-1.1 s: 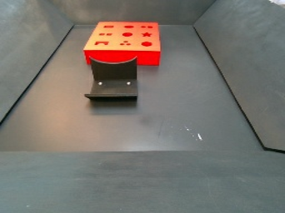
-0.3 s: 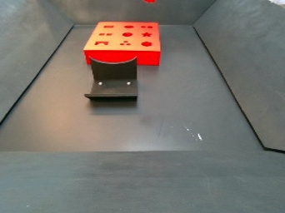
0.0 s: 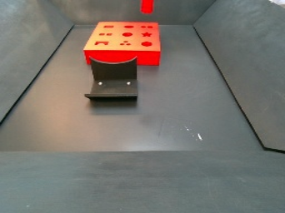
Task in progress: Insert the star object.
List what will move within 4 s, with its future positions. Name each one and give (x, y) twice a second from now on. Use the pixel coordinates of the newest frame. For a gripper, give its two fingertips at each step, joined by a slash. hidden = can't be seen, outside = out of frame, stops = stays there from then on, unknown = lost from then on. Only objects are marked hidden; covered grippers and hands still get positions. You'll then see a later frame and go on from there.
red star peg: (147, 6) (143, 10) (143, 13) (145, 16) (147, 18) (148, 20) (148, 22) (145, 28) (140, 32)
robot gripper: outside outside (137, 6)/(149, 9) (138, 9)/(151, 11) (140, 12)/(154, 14) (141, 14)/(154, 16) (141, 18)/(154, 19) (139, 24)/(151, 25) (134, 28)/(146, 29)

